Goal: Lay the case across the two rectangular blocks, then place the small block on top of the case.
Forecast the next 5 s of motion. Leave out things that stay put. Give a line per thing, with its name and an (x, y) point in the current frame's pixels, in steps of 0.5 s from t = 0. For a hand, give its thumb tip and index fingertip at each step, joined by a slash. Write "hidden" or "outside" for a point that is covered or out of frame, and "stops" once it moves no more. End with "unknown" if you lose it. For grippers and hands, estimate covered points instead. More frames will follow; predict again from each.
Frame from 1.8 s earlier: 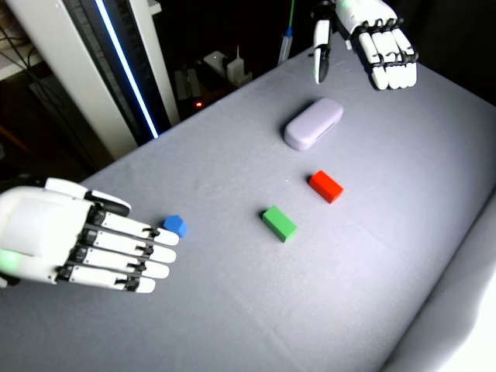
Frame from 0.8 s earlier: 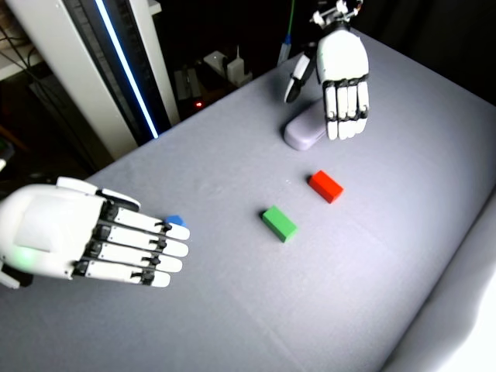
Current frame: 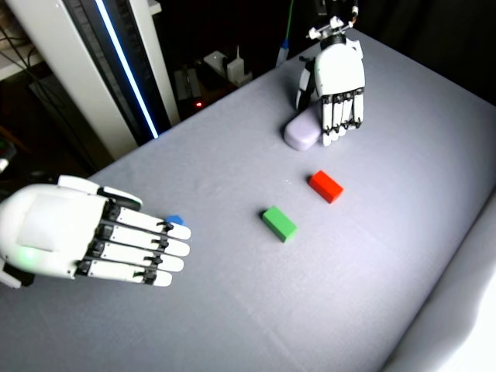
lavender glasses case: (313, 124) (313, 126) (315, 126) (322, 130) (323, 154) (313, 178) (304, 192) (303, 194) (304, 195) (306, 197) (310, 200)
right robot hand: (299, 112)/(326, 145) (302, 114)/(330, 144) (302, 115)/(332, 143) (308, 120)/(341, 147) (312, 140)/(347, 173) (304, 162)/(338, 199) (294, 174)/(327, 214) (294, 177)/(325, 216) (294, 179)/(325, 220) (297, 181)/(327, 225) (301, 178)/(332, 225)

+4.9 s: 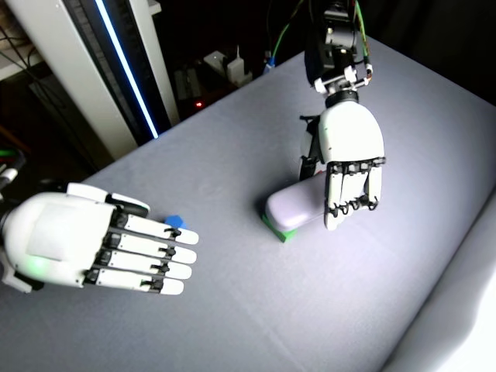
left robot hand: (149, 210)/(198, 238) (148, 212)/(197, 242) (153, 215)/(203, 226) (158, 218)/(204, 218) (163, 221)/(198, 222) (167, 223)/(192, 225) (172, 224)/(196, 225) (185, 218)/(211, 219) (228, 199)/(255, 199) (269, 191)/(296, 191) (291, 189)/(318, 187)
right robot hand: (303, 182)/(331, 229) (294, 164)/(337, 212) (302, 118)/(355, 135) (306, 91)/(365, 88) (305, 91)/(365, 89) (304, 91)/(364, 89) (303, 91)/(364, 90) (302, 91)/(363, 91) (303, 89)/(366, 87) (306, 87)/(371, 84) (306, 88)/(371, 85)

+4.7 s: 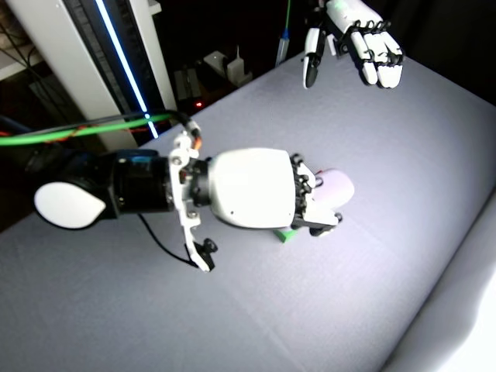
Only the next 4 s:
left robot hand: (286, 189)/(312, 189) (295, 189)/(321, 186) (296, 192)/(322, 188) (295, 195)/(321, 191) (294, 196)/(324, 189) (293, 189)/(350, 167) (267, 166)/(350, 138) (198, 179)/(265, 173) (166, 182)/(219, 199)
right robot hand: (308, 87)/(372, 84) (304, 88)/(370, 86) (303, 89)/(369, 87) (302, 89)/(368, 89) (302, 89)/(367, 90) (302, 90)/(368, 90) (305, 85)/(375, 80) (308, 72)/(386, 53) (308, 61)/(392, 48)

